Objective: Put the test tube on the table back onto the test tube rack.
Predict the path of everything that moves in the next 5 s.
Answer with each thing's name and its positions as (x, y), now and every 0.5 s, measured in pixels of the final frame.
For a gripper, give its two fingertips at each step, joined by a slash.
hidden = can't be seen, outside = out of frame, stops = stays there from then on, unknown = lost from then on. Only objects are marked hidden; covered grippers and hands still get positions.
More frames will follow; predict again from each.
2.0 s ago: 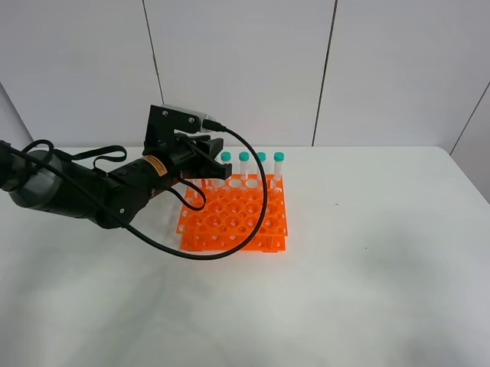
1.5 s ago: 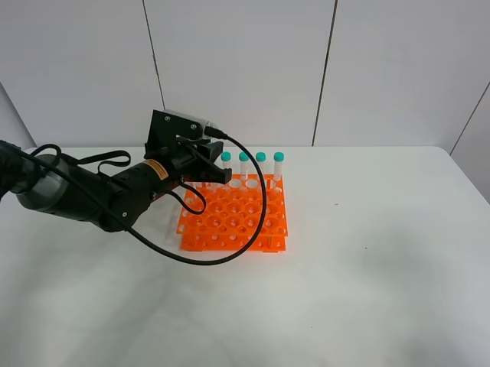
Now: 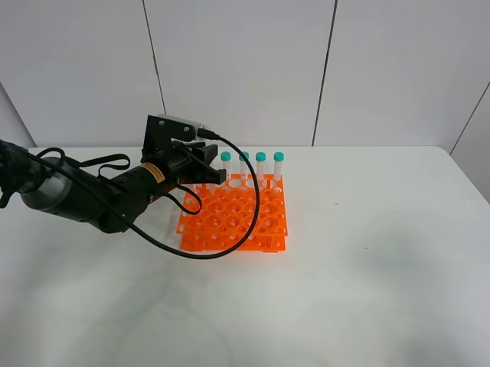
clear test tube with green cap: (209, 178) (206, 175) (202, 172) (204, 175) (204, 176) (207, 175) (207, 177) (207, 183) (207, 184) (208, 188) (209, 190)
black robot gripper: (216, 152)/(224, 176) (212, 148)/(220, 172) (208, 144)/(217, 168) (210, 148)/(217, 172) (210, 149)/(217, 173) (214, 148)/(221, 171) (214, 151)/(221, 174) (214, 160)/(221, 181) (214, 161)/(221, 182) (215, 165)/(222, 186) (215, 167)/(223, 189)

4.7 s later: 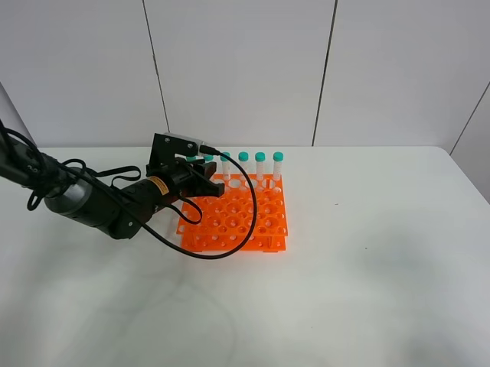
black robot gripper: (215, 167)/(223, 189) (215, 167)/(223, 189) (215, 167)/(223, 189) (217, 167)/(224, 189) (217, 154)/(222, 177) (211, 128)/(217, 151) (175, 115)/(181, 130) (95, 163)/(106, 156) (83, 215)/(95, 222) (60, 219)/(72, 228) outside

